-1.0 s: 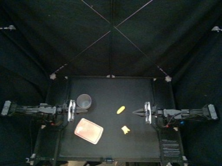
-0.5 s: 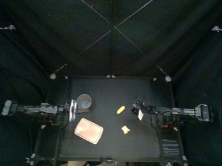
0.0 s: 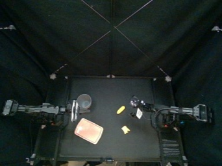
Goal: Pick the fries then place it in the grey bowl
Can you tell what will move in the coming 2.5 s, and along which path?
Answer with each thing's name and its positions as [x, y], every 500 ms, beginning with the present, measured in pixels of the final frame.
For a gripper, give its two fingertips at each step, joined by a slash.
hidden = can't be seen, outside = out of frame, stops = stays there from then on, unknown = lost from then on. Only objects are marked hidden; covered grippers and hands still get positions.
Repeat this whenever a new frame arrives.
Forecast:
right gripper: [130, 115]/[131, 114] [142, 123]/[148, 117] [139, 125]/[147, 118] [131, 133]/[139, 126] [127, 133]/[134, 127] [123, 133]/[130, 128]

